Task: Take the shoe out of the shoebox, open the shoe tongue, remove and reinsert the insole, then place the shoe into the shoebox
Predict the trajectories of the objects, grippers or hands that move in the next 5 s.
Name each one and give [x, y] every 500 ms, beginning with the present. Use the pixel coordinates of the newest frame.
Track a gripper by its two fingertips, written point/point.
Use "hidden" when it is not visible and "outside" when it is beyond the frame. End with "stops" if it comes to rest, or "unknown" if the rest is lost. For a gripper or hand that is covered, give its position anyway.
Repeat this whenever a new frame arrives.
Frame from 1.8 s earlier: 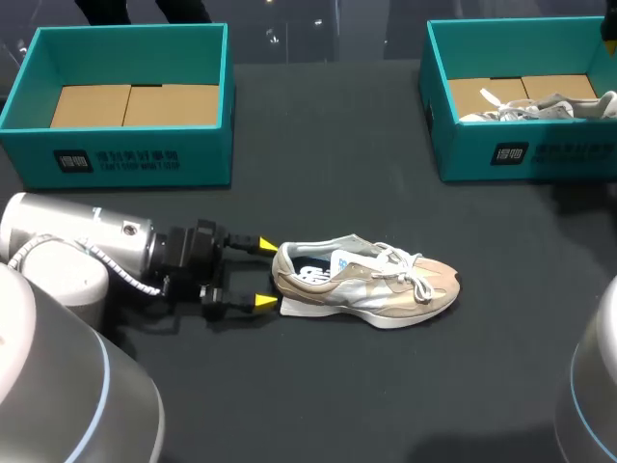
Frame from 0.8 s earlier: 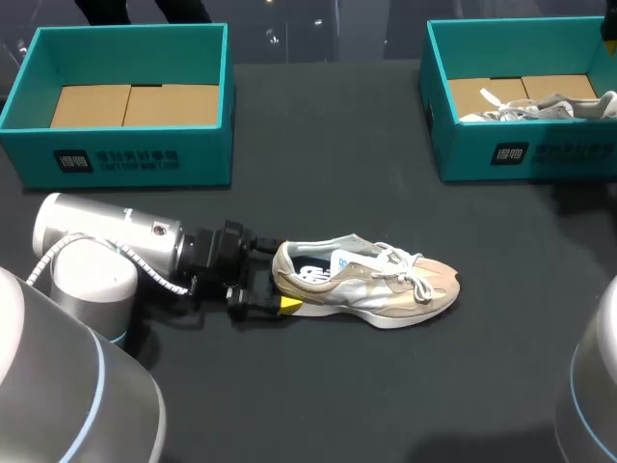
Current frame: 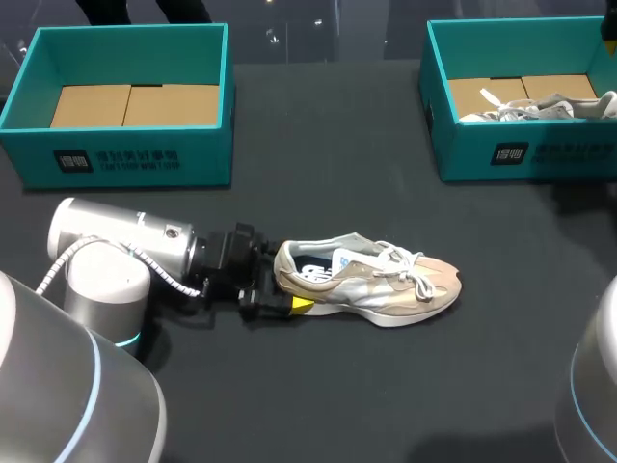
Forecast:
robot's right gripper: [611, 51]/outside [611, 51]/outside [611, 51]/outside [611, 51]/outside [558, 69]/outside [474, 126]/[536, 122] [413, 172]/[478, 169] [412, 173]/[476, 169] [363, 211]/[426, 209] [347, 217]/[408, 214] [329, 240]/[386, 234]

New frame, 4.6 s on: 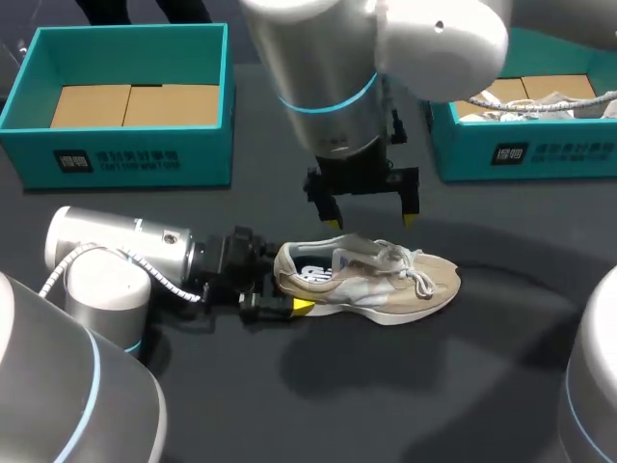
robot's right gripper: [343, 224]/[403, 220] [327, 246]/[383, 239] [320, 262]/[373, 252] [323, 267]/[373, 253] [338, 271]/[384, 255] [352, 265]/[386, 253] [348, 263]/[388, 252] [348, 270]/[384, 258] [359, 259]/[379, 253] [369, 257]/[388, 254] [379, 248]/[381, 248]

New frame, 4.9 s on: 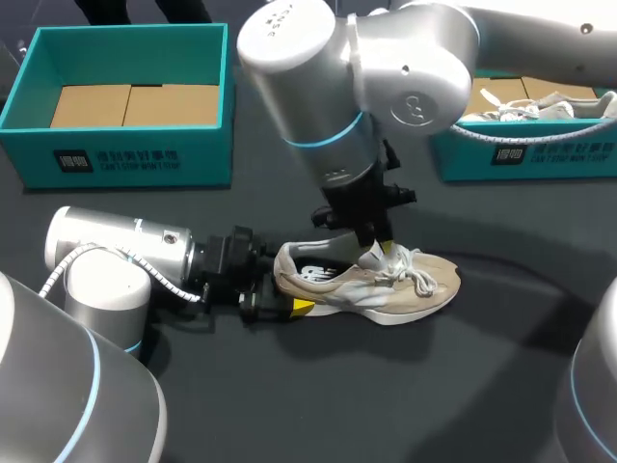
robot's right gripper: [379, 251]/[383, 250] [386, 248]/[388, 247] [417, 247]/[419, 246] [434, 258]/[442, 257] [435, 263]/[459, 259] [427, 224]/[451, 215] [388, 204]/[390, 202] [369, 208]/[369, 208] [333, 244]/[333, 243] [320, 244]/[320, 244] [316, 260]/[316, 260]

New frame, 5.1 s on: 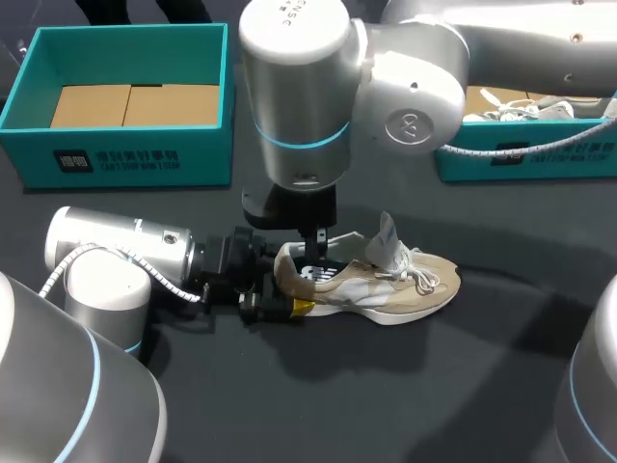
robot's right gripper: [316, 260]/[316, 260] [318, 265]/[318, 265] [331, 279]/[331, 279] [343, 278]/[343, 278] [332, 266]/[332, 266] [335, 273]/[335, 273] [351, 273]/[351, 271] [351, 280]/[351, 263] [350, 288]/[350, 284] [351, 286]/[350, 284] [361, 268]/[361, 266]

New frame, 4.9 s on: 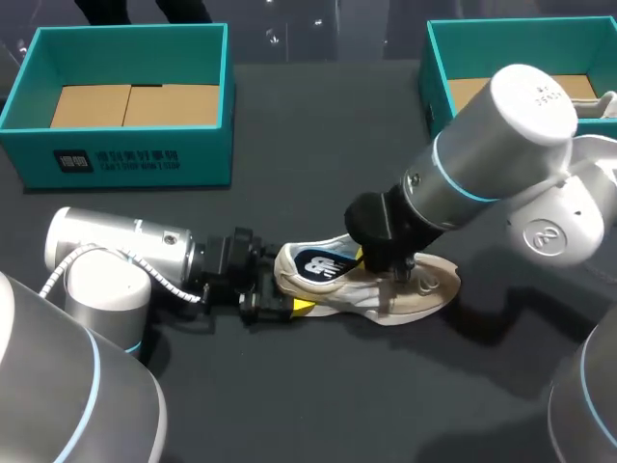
black insole with white logo: [361, 275] [355, 270] [333, 265] [323, 261] [320, 259] [320, 258] [320, 258] [320, 258] [320, 258] [303, 249] [298, 245]
robot's right gripper: [359, 270]/[359, 268] [352, 258]/[351, 256] [325, 252]/[324, 250] [313, 253]/[309, 244] [320, 251]/[316, 235] [322, 250]/[317, 230] [313, 258]/[309, 238] [308, 263]/[304, 247] [299, 265]/[296, 253] [277, 248]/[276, 245] [273, 245]/[272, 243]

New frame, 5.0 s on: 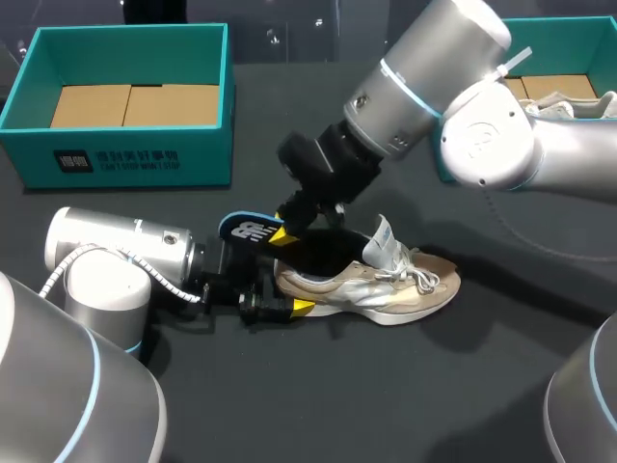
black insole with white logo: [298, 245] [306, 212] [314, 187] [349, 185] [387, 194] [411, 211] [422, 230] [428, 236] [437, 235] stops
robot's left gripper: [314, 266]/[314, 305] [314, 266]/[314, 305] [314, 266]/[314, 305] [314, 266]/[314, 305] [314, 266]/[314, 305] [314, 266]/[314, 305] [314, 266]/[314, 305] [314, 266]/[314, 305] [314, 266]/[314, 305] [309, 264]/[309, 305] [294, 265]/[293, 309]
robot's right gripper: [273, 245]/[272, 243] [267, 189]/[266, 187] [290, 181]/[289, 179] [338, 162]/[337, 160] [356, 170]/[355, 168] [392, 188]/[391, 186] [402, 205]/[401, 204] [407, 210]/[406, 209] [417, 206]/[416, 204] stops

